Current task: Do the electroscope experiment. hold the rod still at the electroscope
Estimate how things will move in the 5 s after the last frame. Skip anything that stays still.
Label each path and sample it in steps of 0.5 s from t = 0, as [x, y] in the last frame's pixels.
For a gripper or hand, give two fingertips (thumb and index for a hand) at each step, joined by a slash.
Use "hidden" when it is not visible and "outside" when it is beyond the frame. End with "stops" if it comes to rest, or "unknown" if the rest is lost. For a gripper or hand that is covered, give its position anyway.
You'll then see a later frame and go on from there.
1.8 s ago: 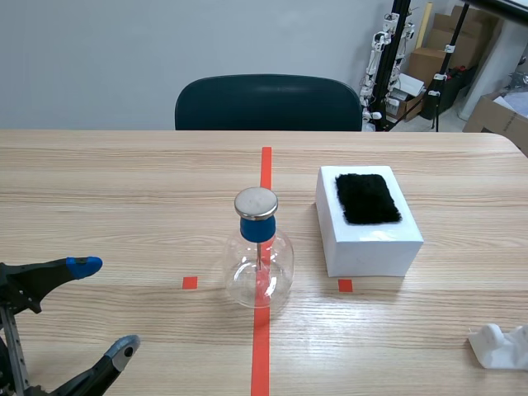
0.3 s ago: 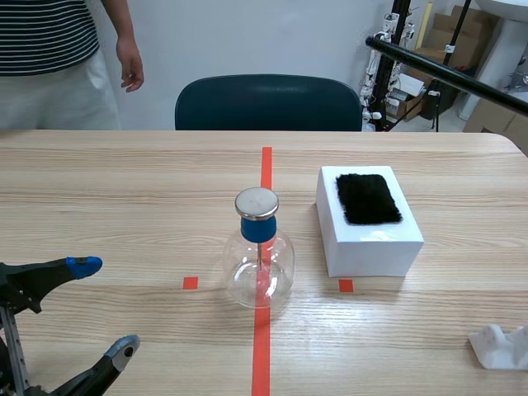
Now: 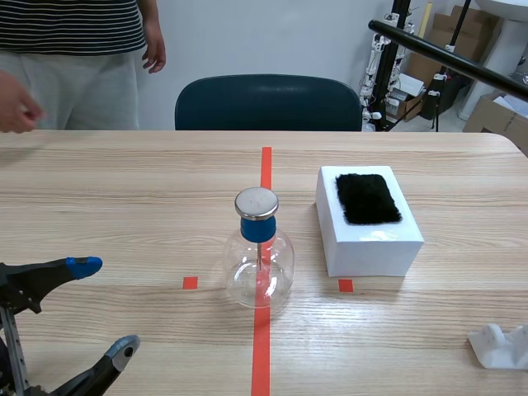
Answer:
black rubber rod: [462, 65] [414, 84] [380, 139] [371, 141] [362, 144] stops
hand on the left: [42, 116]/[33, 126] [103, 111]/[94, 121] [323, 81]/[309, 91] [294, 83]/[280, 91] [265, 85]/[252, 92] [262, 151]/[249, 171] [233, 125]/[222, 142] [216, 55]/[209, 63] [199, 43]/[197, 51] [133, 68]/[132, 79] [51, 97]/[43, 103]
hand on the right: [144, 59]/[149, 72] [196, 49]/[195, 56] outside outside [393, 61]/[391, 72] [383, 54]/[383, 64] [383, 55]/[384, 63] [383, 59]/[384, 66] [333, 59]/[335, 69] [272, 67]/[277, 73] [206, 75]/[213, 80]
robot's right gripper: outside [511, 90]/[515, 79] [472, 117]/[474, 107] [447, 112]/[447, 103] stops

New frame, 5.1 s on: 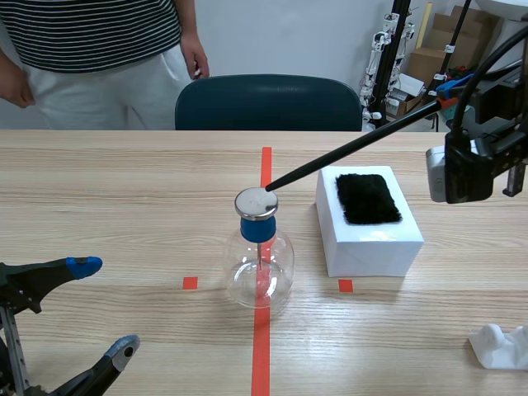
black rubber rod: [360, 144] [403, 69] hidden hidden hidden hidden [469, 60] stops
hand on the right: [192, 77]/[199, 82] [123, 91]/[129, 97] [62, 103]/[68, 111] outside outside outside outside outside outside outside outside
robot's right gripper: [446, 114]/[446, 104] [473, 73]/[475, 62] outside outside outside outside outside stops

